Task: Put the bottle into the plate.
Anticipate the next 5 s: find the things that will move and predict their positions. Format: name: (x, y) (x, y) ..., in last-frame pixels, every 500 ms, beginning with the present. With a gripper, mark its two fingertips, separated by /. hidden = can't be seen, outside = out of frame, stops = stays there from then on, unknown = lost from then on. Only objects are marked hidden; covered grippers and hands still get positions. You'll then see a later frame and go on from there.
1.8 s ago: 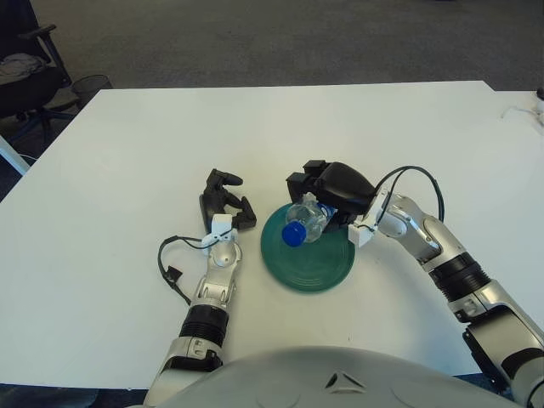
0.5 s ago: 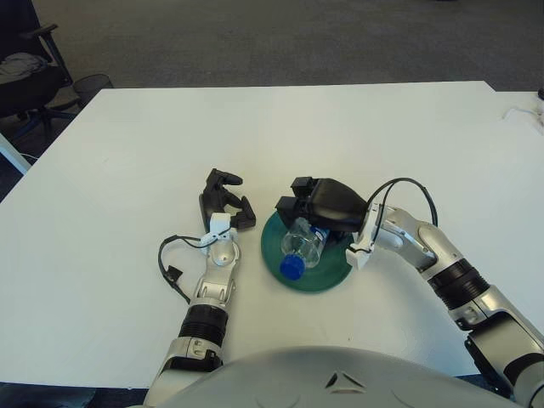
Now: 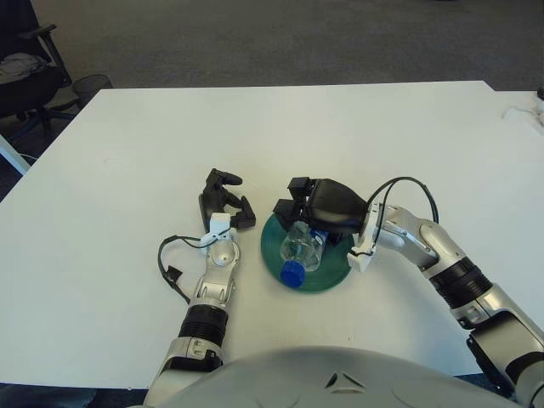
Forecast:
clear plastic bottle with blue cap: (306, 243) (292, 244) (287, 238) (290, 239) stops
right gripper: (329, 243)/(284, 226) (312, 256)/(275, 218) (311, 254)/(259, 205) (313, 246)/(257, 193) (317, 229)/(263, 173) (328, 178)/(284, 119) (339, 139)/(304, 78) (347, 145)/(315, 87) (342, 158)/(324, 104) (339, 162)/(322, 111) (337, 166)/(320, 118)

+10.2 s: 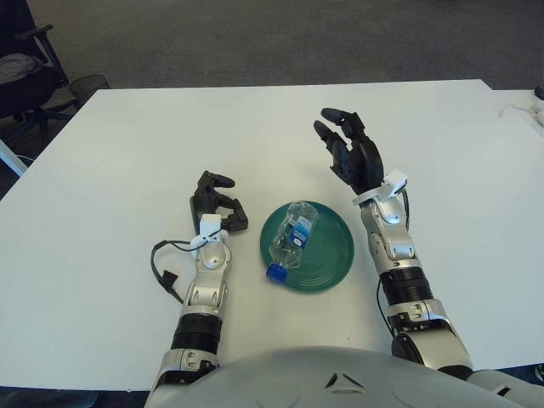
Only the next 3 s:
right gripper: (331, 168)/(314, 122) (345, 167)/(330, 122) (367, 197)/(375, 159) (358, 173)/(357, 147) (359, 175)/(358, 149) stops

